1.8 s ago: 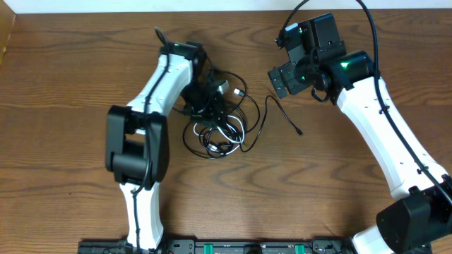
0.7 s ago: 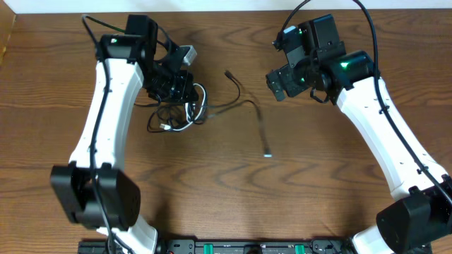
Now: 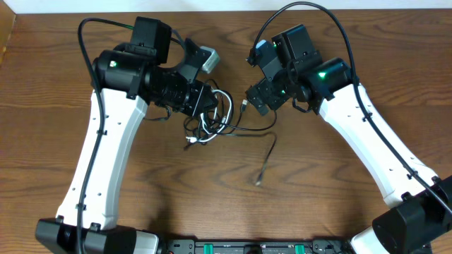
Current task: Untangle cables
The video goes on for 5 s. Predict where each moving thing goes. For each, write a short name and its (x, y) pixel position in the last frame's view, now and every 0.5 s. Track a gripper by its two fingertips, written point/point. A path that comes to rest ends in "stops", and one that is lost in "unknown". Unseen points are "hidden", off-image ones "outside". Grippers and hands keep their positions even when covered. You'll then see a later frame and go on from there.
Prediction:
white cable: (213, 120) (214, 107) (210, 104) (213, 106) (214, 107) stops
long black cable: (210, 119) (215, 106) (205, 106) (209, 107) (208, 109) (210, 119) (213, 121) (212, 124) stops
short black cable: (232, 133) (222, 134) (218, 133) (221, 135) (221, 135) (223, 138) (225, 140) (225, 142) stops
robot's left gripper: (215, 101)/(216, 101) (212, 93)/(213, 93) (213, 89)/(214, 90) (215, 89)/(215, 89) (218, 90)/(218, 91) stops
robot's right gripper: (249, 98)/(275, 75) (257, 89)/(284, 65) (250, 92)/(273, 66) (235, 102)/(253, 73) (232, 101)/(249, 73) (229, 98)/(241, 78) (236, 88)/(236, 88) (246, 82)/(246, 82) (240, 93)/(257, 71) (236, 98)/(250, 75) (229, 100)/(240, 80)

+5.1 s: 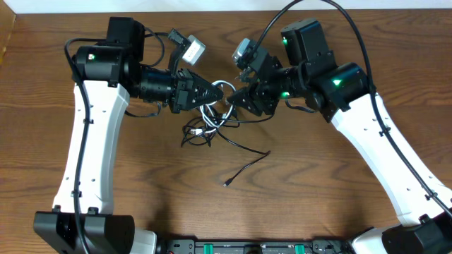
white cable: (215, 110) (215, 110) (214, 110) (221, 107) (228, 100) (203, 115) (209, 114) (215, 112) stops
long black cable: (209, 126) (209, 126) (207, 126) (216, 126) (229, 109) (185, 128) (199, 127) (213, 126) (220, 127) (209, 131) (209, 131)
short black cable: (222, 143) (222, 143) (221, 143) (227, 143) (236, 139) (195, 148) (203, 150) (212, 152) (215, 153) (209, 154) (210, 154)
robot's right gripper: (229, 99)/(239, 81) (229, 97)/(237, 82) (227, 90)/(227, 90) (236, 87)/(236, 87) (271, 66)/(271, 66) (284, 61)/(284, 61) (260, 76)/(271, 65) (230, 97)/(240, 83) (227, 97)/(237, 81) (220, 97)/(220, 97) (222, 95)/(222, 95)

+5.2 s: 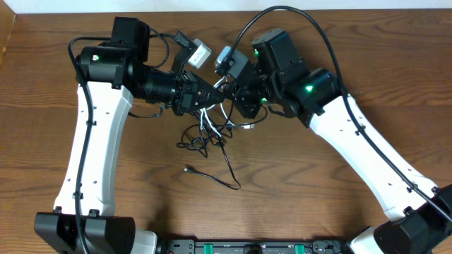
white cable: (219, 114) (226, 109) (238, 103) (216, 114) (216, 110) (219, 110) (224, 112) (226, 111) stops
long black cable: (210, 130) (230, 110) (255, 98) (220, 120) (213, 125) (226, 124) stops
short black cable: (211, 153) (224, 146) (251, 138) (238, 140) (228, 139) (234, 140) stops
robot's left gripper: (222, 95)/(222, 96) (222, 95)/(222, 96) (224, 95)/(225, 96) (223, 96)/(223, 97) (223, 96)/(223, 97) (224, 97)/(224, 98) (233, 101)/(234, 102) stops
robot's right gripper: (225, 92)/(225, 92) (247, 74)/(247, 74) (291, 53)/(291, 53) (354, 40)/(354, 40) (320, 57)/(341, 43) (261, 81)/(276, 66) (252, 87)/(267, 71) (246, 95)/(259, 78) (249, 80)/(249, 80) (238, 92)/(254, 71) (240, 83)/(240, 83)

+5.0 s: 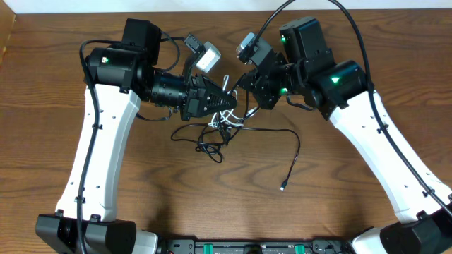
white cable: (227, 110) (228, 110) (229, 108) (230, 107) (218, 103) (193, 99) (173, 87) (173, 85) (169, 86) (171, 86) (174, 87)
long black cable: (225, 124) (228, 118) (239, 105) (257, 98) (271, 91) (283, 84) (313, 80) (330, 83) (340, 83) (347, 83) (349, 85)
short black cable: (234, 140) (238, 138) (250, 134) (266, 131) (268, 130) (257, 129) (260, 121) (265, 118) (263, 118) (263, 117) (265, 121)
robot's left gripper: (235, 100)/(235, 101) (234, 100)/(234, 101) (232, 100)/(232, 101) (231, 99)/(231, 100) (212, 88)/(213, 89) (182, 75)/(182, 76) (150, 70)/(151, 70) (148, 70)/(149, 71) (143, 70)/(144, 70) (140, 73)/(142, 73) (141, 74)/(142, 75)
robot's right gripper: (240, 83)/(240, 83) (249, 75)/(249, 75) (271, 55)/(271, 55) (305, 46)/(305, 46) (343, 37)/(343, 37) (381, 36)/(381, 36) (436, 39)/(436, 39) (446, 40)/(446, 40) outside outside outside

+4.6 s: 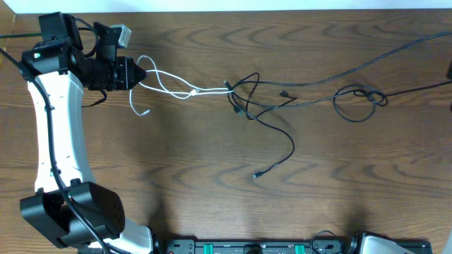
white cable: (172, 85) (174, 88) (179, 92) (187, 95) (196, 95) (195, 92) (194, 94) (191, 96) stops
long black cable: (349, 83) (349, 86) (326, 105) (302, 123) (301, 123) (297, 123) (293, 123) (290, 124) stops
short black cable: (263, 117) (265, 122) (258, 129) (251, 133) (253, 133) (252, 133) (249, 135) (246, 136) stops
robot's left gripper: (142, 73)/(143, 74) (143, 74)/(144, 74) (166, 75)/(167, 75) (178, 77)/(180, 77) (187, 75)/(188, 76) (185, 73)/(186, 74) (181, 74)/(182, 75) stops
robot's right gripper: outside outside (401, 36)/(448, 38) (314, 51)/(348, 43) (260, 76)/(287, 61) (241, 97)/(264, 82) (237, 101)/(259, 86) (219, 111)/(238, 97) (217, 114)/(237, 101) (218, 117)/(238, 104) (219, 122)/(239, 108)

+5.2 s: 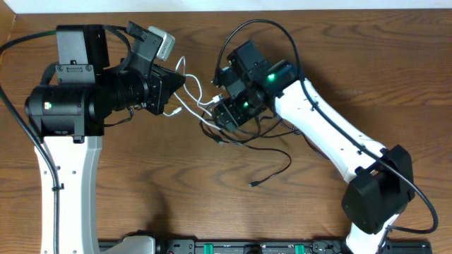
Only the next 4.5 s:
white cable: (192, 98) (192, 104) (194, 100) (197, 95) (205, 88) (204, 95) (201, 97) stops
long black cable: (290, 125) (282, 128) (283, 129) (284, 128) (287, 121) (291, 116) (295, 117) (295, 123) (287, 118) (287, 118)
short black cable: (246, 138) (240, 147) (244, 150) (245, 147) (244, 127) (242, 128) (242, 128) (240, 128) (234, 127) (234, 127)
robot's left gripper: (181, 75)/(182, 76) (185, 76)/(186, 77) (186, 77)/(187, 77) (186, 77)/(187, 77) (186, 77)/(187, 77) (186, 75)/(187, 76) (184, 74)/(186, 75) (184, 74)/(185, 75) (186, 75)/(187, 75) (196, 78)/(197, 78)
robot's right gripper: (217, 124)/(237, 110) (209, 131)/(228, 115) (220, 130)/(221, 130) (229, 122)/(229, 122) (260, 83)/(260, 83) (301, 63)/(301, 63) (333, 59)/(333, 59) (337, 63)/(364, 56) (321, 66)/(348, 58) (269, 85)/(289, 74)

